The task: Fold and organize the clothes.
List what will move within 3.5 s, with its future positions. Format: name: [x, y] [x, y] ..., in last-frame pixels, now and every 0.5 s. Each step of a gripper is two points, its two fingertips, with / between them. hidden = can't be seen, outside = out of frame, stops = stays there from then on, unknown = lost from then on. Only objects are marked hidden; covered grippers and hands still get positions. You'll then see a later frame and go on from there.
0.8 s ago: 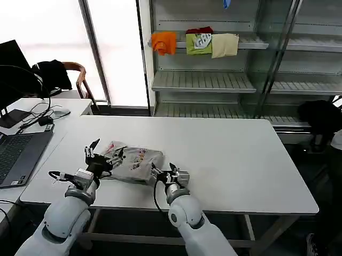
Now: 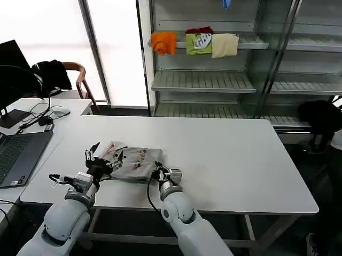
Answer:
folded gray polo shirt: [130, 163] [146, 160] [158, 158] stops
robot's left gripper: [101, 141]/[122, 148] [103, 142]/[124, 149] [103, 142]/[124, 149] [100, 146]/[121, 150] [87, 154]/[109, 157] [86, 161]/[108, 163] stops
robot's right gripper: [154, 162]/[154, 162] [167, 149]/[184, 147] [200, 136]/[218, 134] [247, 150]/[270, 149] [257, 168]/[282, 167] [259, 175]/[284, 173] [256, 177]/[281, 174] [255, 175]/[280, 172]

